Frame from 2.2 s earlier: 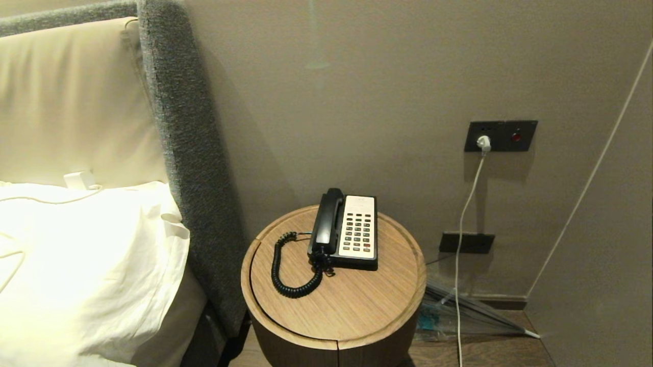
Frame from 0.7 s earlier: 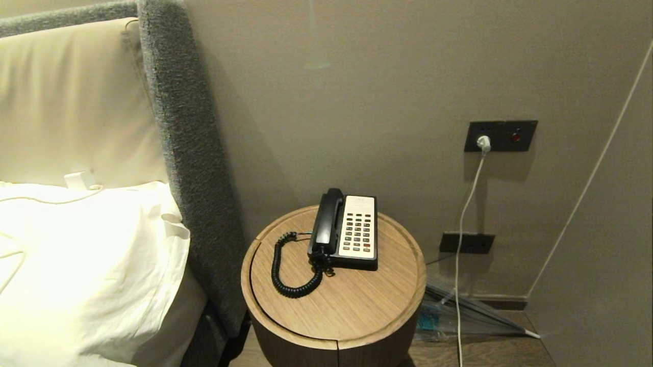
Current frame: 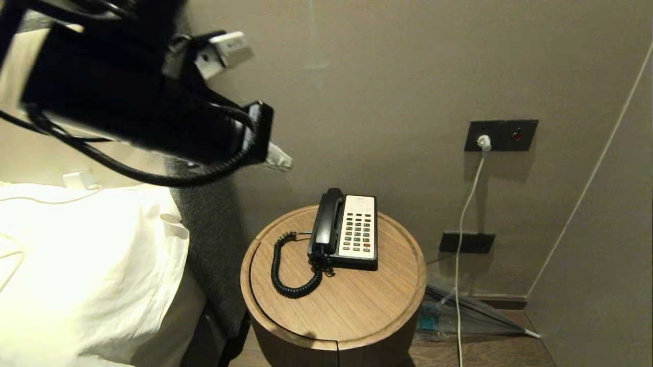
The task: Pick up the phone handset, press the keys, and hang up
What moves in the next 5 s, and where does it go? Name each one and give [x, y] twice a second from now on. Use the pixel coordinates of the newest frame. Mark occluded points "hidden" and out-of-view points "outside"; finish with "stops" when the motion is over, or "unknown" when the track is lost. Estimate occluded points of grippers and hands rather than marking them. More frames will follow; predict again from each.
black phone handset: [328, 222] [328, 222] [328, 222] [328, 222] [328, 222] [328, 222] [328, 222] [328, 222] [326, 221] [324, 216] [307, 179]
robot's left gripper: [269, 159] [308, 177] [312, 181] [320, 191] [321, 195] [318, 204] [318, 211] [317, 213] [318, 211] [316, 203] [309, 176]

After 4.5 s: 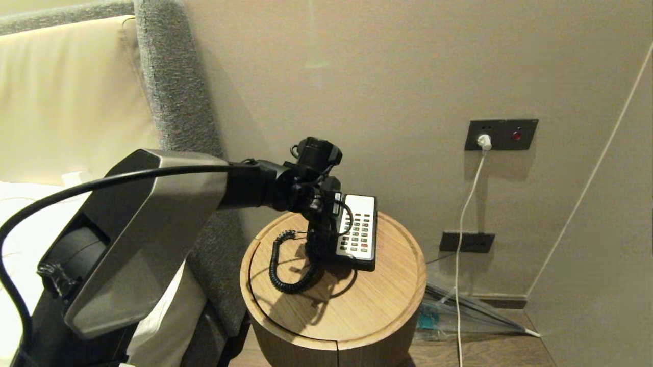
black phone handset: [323, 215] [306, 176] [249, 163] [155, 158] [111, 127] [109, 90] [89, 83] [84, 92] [70, 96] [49, 76] [49, 66]
robot's left gripper: [316, 202] [307, 173] [245, 144] [137, 130] [111, 128] [101, 75] [82, 71] [82, 82] [72, 97] [45, 59] [46, 50]

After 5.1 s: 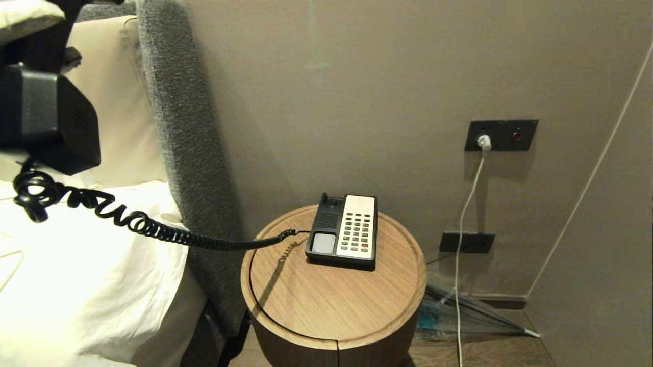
black phone handset: [50, 66] [66, 69] [73, 68] [77, 63] [78, 56] [81, 50] [85, 47] [90, 45] [95, 62] [75, 61] [62, 62]
robot's left gripper: [50, 52] [68, 58] [73, 58] [79, 44] [77, 40] [78, 40] [83, 36] [88, 37] [87, 47] [67, 44] [54, 42]
robot's right gripper: outside [440, 115] [396, 117] [390, 213] [421, 221] [429, 198] [365, 186] [386, 231] [361, 207] [368, 209] [367, 215]

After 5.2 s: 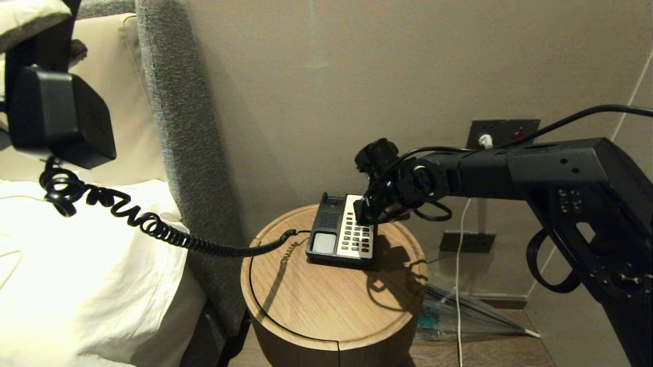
robot's right gripper: [366, 219] [365, 224] [366, 223] [364, 219] [365, 222] [364, 228] stops

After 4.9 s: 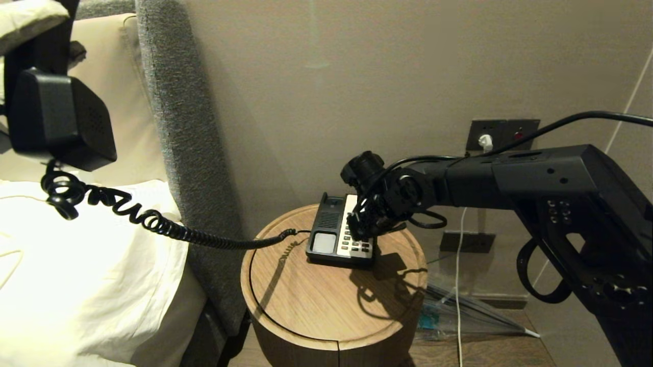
black phone handset: [61, 67] [64, 72] [67, 76] [69, 79] [71, 84] [71, 86] stops
robot's left gripper: [56, 50] [58, 53] [61, 58] [63, 62] [66, 68] [64, 67] [66, 69] stops
robot's right gripper: [364, 232] [364, 234] [364, 236] [364, 233] [364, 240] [364, 243] stops

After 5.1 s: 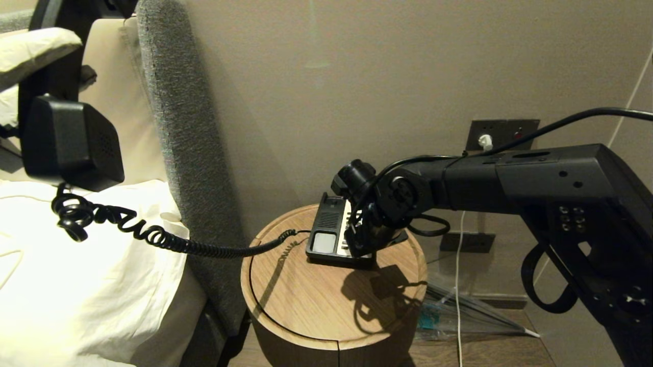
black phone handset: [73, 91] [75, 93] [84, 99] [104, 108] [170, 128] [277, 158] [309, 185] [316, 209] [322, 212] [326, 215] [326, 220]
robot's left gripper: [67, 74] [67, 75] [73, 83] [82, 95] [176, 128] [274, 155] [303, 179] [306, 208] [313, 202] [318, 205] [318, 210]
robot's right gripper: [364, 248] [363, 251] [363, 252] [366, 229] [406, 158] [511, 69] [583, 64] [616, 94] [630, 115] [649, 134] [652, 147]

